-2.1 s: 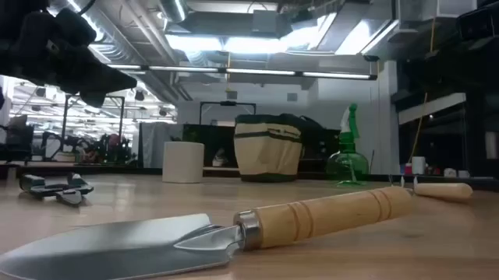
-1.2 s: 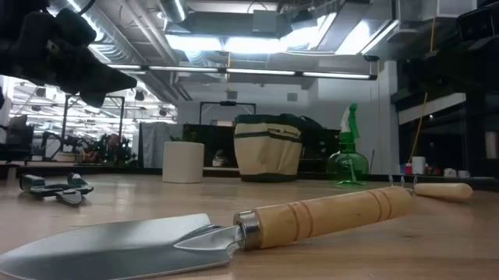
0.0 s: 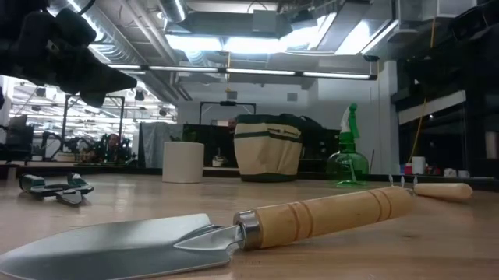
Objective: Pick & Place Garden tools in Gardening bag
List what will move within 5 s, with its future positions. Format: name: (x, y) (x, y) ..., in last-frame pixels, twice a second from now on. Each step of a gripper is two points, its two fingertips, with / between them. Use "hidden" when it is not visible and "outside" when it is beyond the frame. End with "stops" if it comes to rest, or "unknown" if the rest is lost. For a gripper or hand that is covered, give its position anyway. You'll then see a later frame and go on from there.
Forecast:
hand rake with wooden handle: (433, 190) (433, 190) (433, 190) (433, 190) (433, 190) (433, 190) (435, 191) (439, 191) (439, 190) (429, 189) (393, 174)
robot's right gripper: (430, 55)/(405, 66) (429, 24)/(403, 39) (383, 3)/(371, 33) (398, 35)/(404, 68) (444, 134)/(457, 150) (424, 168)/(439, 175) (417, 192)/(431, 194) (420, 200)/(429, 200) (424, 201)/(426, 201) (416, 200)/(418, 200) (359, 172)/(361, 175)

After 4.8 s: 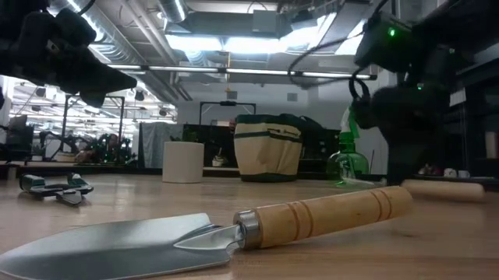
hand rake with wooden handle: (415, 187) (361, 154) (334, 139) (310, 118) (284, 78) (268, 51) (263, 44) (262, 53) (262, 76) (265, 88) (269, 95)
robot's right gripper: (390, 191)/(391, 192) (332, 148)/(332, 151) (318, 140)/(318, 143) (295, 114)/(295, 117) (267, 70)/(268, 74) (254, 37)/(255, 41) (257, 40)/(258, 44) (254, 44)/(256, 47) (257, 76)/(259, 78) (261, 85)/(263, 86) (262, 86)/(264, 86)

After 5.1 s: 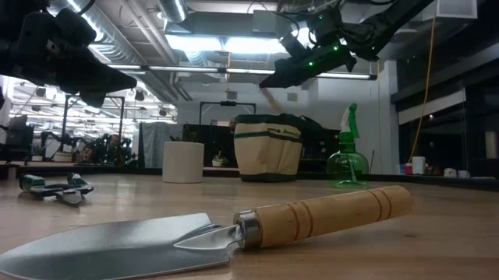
robot's right gripper: (261, 86)/(264, 85) (259, 65)/(265, 68) (265, 32)/(267, 43) (289, 44)/(287, 60) (306, 47)/(302, 65) (319, 50)/(318, 67) (333, 81)/(341, 92) (338, 84)/(346, 93) (347, 98)/(356, 104) (341, 112)/(350, 117) (345, 115)/(354, 120)

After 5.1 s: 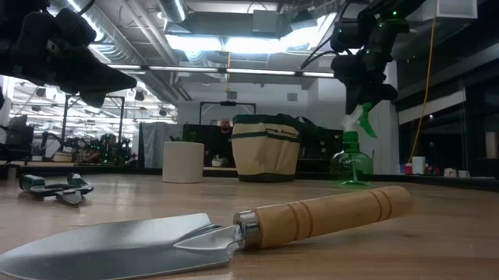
green spray bottle: (352, 151) (356, 150) (357, 150) (358, 150) (357, 147) (348, 117) (340, 105) (313, 86) (287, 71) (279, 91) (277, 115)
robot's right gripper: (348, 116)/(357, 120) (352, 117)/(358, 121) (355, 118)/(356, 119) (355, 119)/(356, 119) (356, 114)/(357, 115) (348, 84)/(349, 86) (344, 73)/(345, 74) (330, 53)/(330, 55) (305, 37)/(305, 40) (295, 63)/(296, 64) (288, 80)/(289, 83)

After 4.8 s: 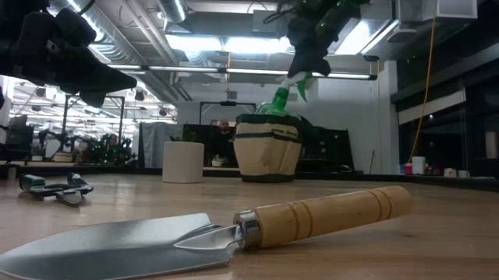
green spray bottle: (277, 109) (277, 125) (277, 134) stops
robot's right gripper: (289, 78)/(290, 80) (286, 79)/(289, 83) (280, 64)/(283, 71) (270, 26)/(272, 35) outside/(263, 11) outside/(256, 8) outside/(272, 7) outside outside outside/(320, 16) outside/(302, 10)

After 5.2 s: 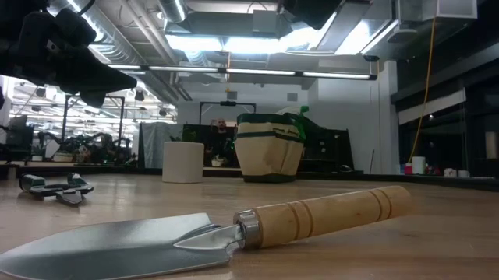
metal trowel with wooden handle: (209, 234) (209, 234) (209, 234) (209, 234) (209, 234) (209, 234) (209, 234) (209, 234) (216, 236) (234, 231) (253, 223)
robot's right gripper: outside/(300, 11) outside outside outside outside/(301, 5) (350, 8)/(295, 65) (343, 128)/(296, 137) (364, 214)/(309, 202) (356, 234)/(324, 224) (374, 236)/(359, 234) (352, 219)/(344, 223)

